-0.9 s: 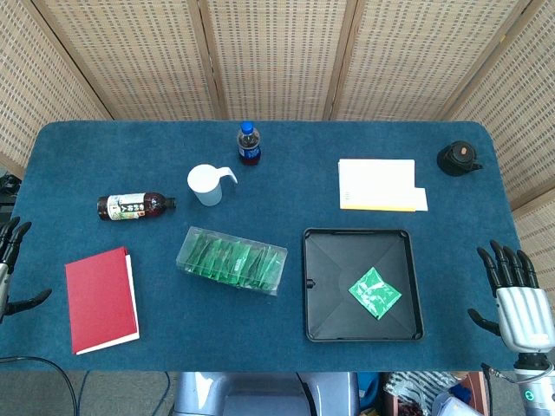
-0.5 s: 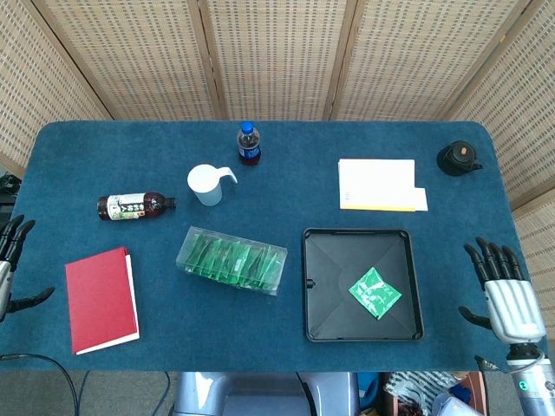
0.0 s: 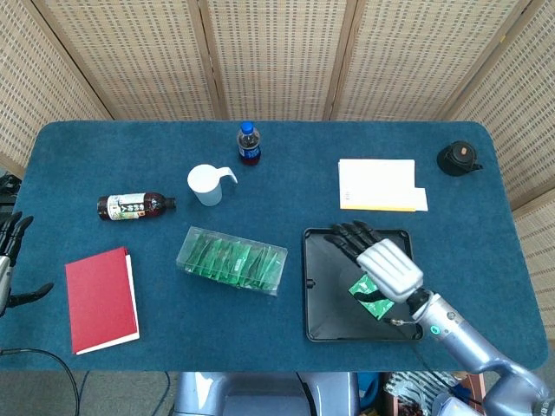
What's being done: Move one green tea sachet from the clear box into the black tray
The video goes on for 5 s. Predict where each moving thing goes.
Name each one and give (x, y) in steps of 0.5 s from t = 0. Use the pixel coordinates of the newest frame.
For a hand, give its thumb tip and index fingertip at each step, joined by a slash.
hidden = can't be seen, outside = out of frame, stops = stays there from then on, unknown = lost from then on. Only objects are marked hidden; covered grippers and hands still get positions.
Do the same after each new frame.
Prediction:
clear plastic box with hinged lid: (232, 260) (232, 260) (232, 260) (229, 258) (228, 257) (232, 245) stops
left robot hand: (53, 283)/(33, 217) (52, 283)/(31, 216) (50, 280)/(28, 213) (46, 277)/(22, 210) (45, 277)/(20, 209) (44, 275)/(20, 207) (48, 275)/(25, 208) stops
right robot hand: (355, 296)/(324, 237) (283, 308)/(238, 261) (259, 297)/(219, 250) (257, 282)/(232, 248) (258, 253)/(239, 220) (269, 207)/(259, 177) (253, 236)/(235, 211) (240, 265)/(224, 250) (233, 268)/(219, 252) (228, 266)/(213, 252) (225, 264)/(211, 250)

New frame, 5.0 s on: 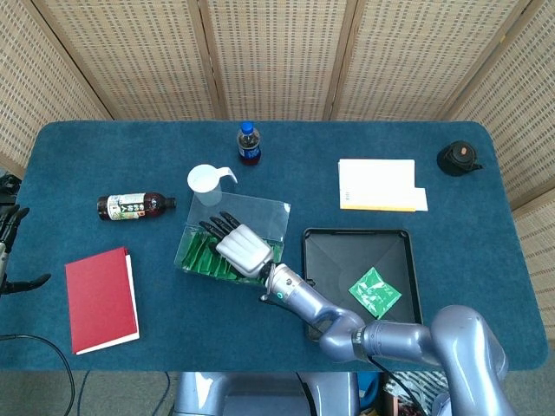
green tea sachet: (232, 259) (232, 259) (232, 259) (231, 259) (229, 258) (229, 258) (229, 258) (228, 257) (230, 248) (293, 244) (355, 281)
right robot hand: (225, 264)/(211, 250) (230, 269)/(214, 252) (231, 269)/(218, 254) (232, 264)/(219, 250) (229, 260)/(219, 247) (230, 259)/(220, 247) (229, 258)/(220, 247) (228, 255)/(220, 246) (231, 246)/(221, 237) (301, 237)/(292, 227) (365, 272)/(354, 255)

